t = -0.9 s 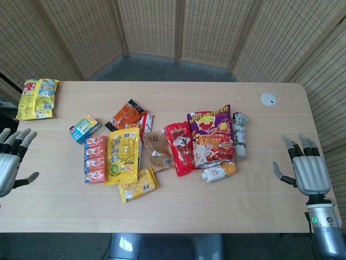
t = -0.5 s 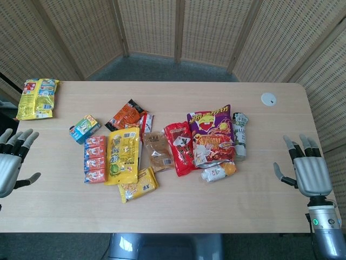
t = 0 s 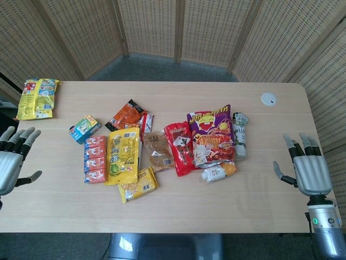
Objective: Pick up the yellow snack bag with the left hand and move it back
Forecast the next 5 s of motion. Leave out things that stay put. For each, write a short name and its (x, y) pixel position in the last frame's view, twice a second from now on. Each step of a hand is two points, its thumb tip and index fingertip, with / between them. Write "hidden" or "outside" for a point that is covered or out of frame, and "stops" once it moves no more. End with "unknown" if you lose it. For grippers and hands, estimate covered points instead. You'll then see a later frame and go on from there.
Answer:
yellow snack bag: (123, 156) (123, 156) (123, 156) (123, 156) (123, 156) (123, 156) (123, 152) (122, 145) (120, 138) (118, 137) (119, 116)
left hand: (41, 172)/(39, 131) (49, 182)/(49, 143) (60, 189)/(61, 152) (83, 187)/(85, 152) (102, 187)/(108, 155) (115, 185)/(122, 155) (118, 179)/(123, 149) (119, 170)/(123, 143) (120, 160)/(123, 144) (117, 148)/(115, 137) (112, 128)/(110, 115)
right hand: (275, 162)/(285, 135) (275, 163)/(285, 136) (276, 164)/(286, 137) (279, 165)/(289, 137) (284, 165)/(295, 138) (290, 166)/(301, 139) (291, 167)/(302, 140) (291, 167)/(302, 140) (291, 167)/(302, 139) (289, 166)/(300, 139) (283, 166)/(293, 138)

